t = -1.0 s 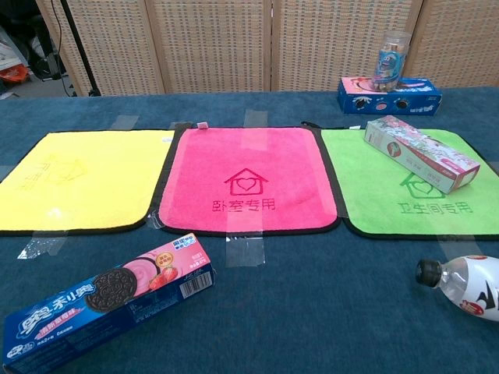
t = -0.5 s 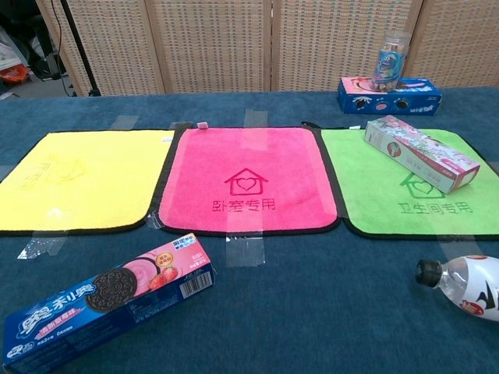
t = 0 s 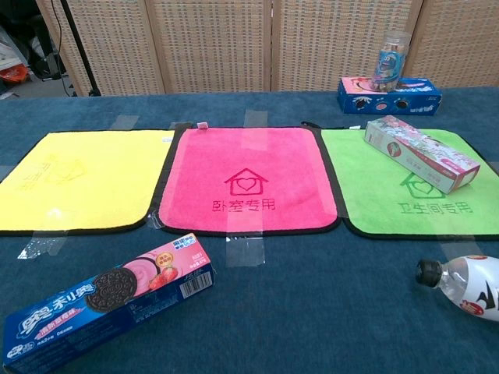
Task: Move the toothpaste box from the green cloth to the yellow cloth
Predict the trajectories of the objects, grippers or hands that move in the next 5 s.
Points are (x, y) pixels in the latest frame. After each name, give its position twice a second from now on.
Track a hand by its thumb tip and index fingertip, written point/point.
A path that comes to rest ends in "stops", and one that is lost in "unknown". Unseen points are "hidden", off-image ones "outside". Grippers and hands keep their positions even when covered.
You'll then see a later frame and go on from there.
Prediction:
floral pink toothpaste box: (421, 153) (421, 153) (421, 153) (421, 153) (382, 156) (326, 164) (278, 172) (248, 178) (240, 179) stops
right robot hand: outside (497, 103)/(479, 82) (496, 128)/(457, 114) (472, 138)/(432, 129) (423, 144)/(385, 137) (364, 152)/(328, 144) (311, 159)/(279, 149) (275, 164)/(249, 156) (275, 139)/(248, 127) (346, 103)/(317, 55) outside

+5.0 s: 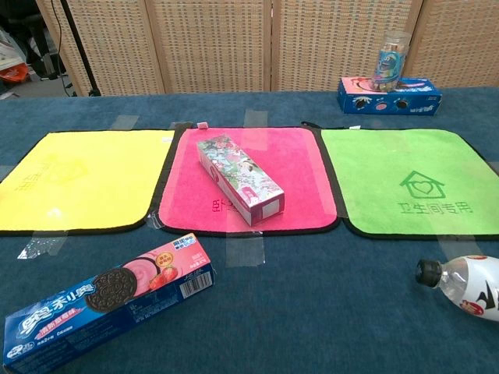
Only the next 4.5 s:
floral pink toothpaste box: (240, 179) (240, 179) (240, 179) (240, 179) (240, 179) (218, 180) (150, 175) (96, 174) (74, 170) (68, 168)
left robot hand: outside (122, 171)/(189, 84) (238, 174)/(290, 148) (278, 171)/(323, 168) (274, 187)/(306, 194) (253, 188)/(266, 211) (175, 171)/(193, 195) (117, 171)/(139, 195) (93, 151)/(128, 154) outside

